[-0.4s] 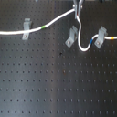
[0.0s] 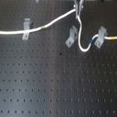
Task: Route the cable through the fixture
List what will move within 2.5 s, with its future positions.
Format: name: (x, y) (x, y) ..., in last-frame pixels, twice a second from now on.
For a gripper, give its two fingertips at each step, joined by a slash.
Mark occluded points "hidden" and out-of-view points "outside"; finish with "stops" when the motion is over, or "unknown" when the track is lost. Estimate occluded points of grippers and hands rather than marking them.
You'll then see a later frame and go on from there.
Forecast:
white cable with colored bands: (65, 30) (64, 31) (63, 31) (62, 32) stops
robot gripper: (76, 19)/(79, 18) (75, 20)/(77, 19) (72, 20)/(74, 19) (70, 21)/(72, 20) (69, 21)/(72, 21) (69, 22)/(72, 21)

